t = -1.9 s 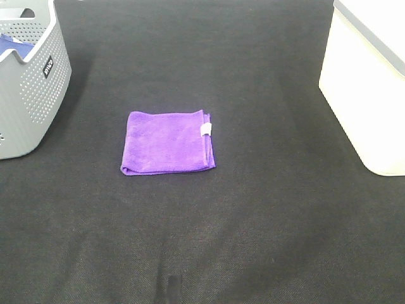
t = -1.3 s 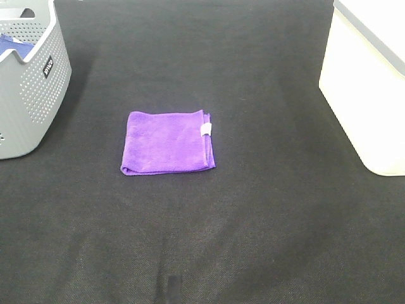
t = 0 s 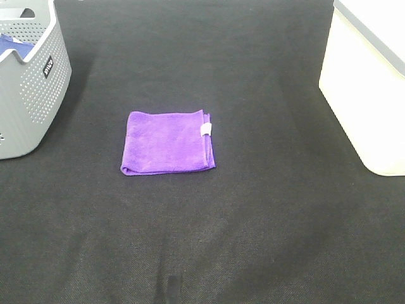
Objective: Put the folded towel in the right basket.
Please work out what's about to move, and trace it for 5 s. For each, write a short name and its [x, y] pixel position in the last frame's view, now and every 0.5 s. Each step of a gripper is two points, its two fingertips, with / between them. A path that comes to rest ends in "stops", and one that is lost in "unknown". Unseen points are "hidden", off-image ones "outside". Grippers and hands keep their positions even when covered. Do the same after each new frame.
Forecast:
folded purple towel: [168, 143] [168, 143] [168, 143] [168, 143] [168, 143] [168, 143] [168, 143] [168, 143] [168, 143] [167, 143] [160, 144]
black robot gripper: outside outside outside outside outside [274, 26]/[334, 46] [229, 70]/[281, 88] [192, 113]/[235, 129] [189, 125]/[229, 140] [167, 122]/[208, 138] [161, 140]/[171, 142]

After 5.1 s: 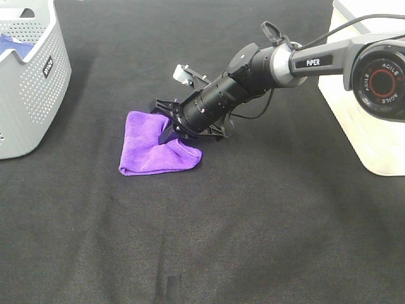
folded purple towel: [159, 144] [213, 84] [286, 3] hidden hidden hidden hidden hidden hidden hidden hidden

